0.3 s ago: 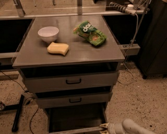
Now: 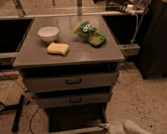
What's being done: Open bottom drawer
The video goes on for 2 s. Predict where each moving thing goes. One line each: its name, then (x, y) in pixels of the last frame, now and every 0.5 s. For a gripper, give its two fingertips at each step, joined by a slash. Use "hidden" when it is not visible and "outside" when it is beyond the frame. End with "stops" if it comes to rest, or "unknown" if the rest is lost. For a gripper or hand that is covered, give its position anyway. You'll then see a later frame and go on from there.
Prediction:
gray drawer: (78, 120) (78, 121) (78, 124) stops
robot gripper: (99, 125)/(100, 133) (101, 127)/(101, 133) (102, 131)/(102, 132) stops

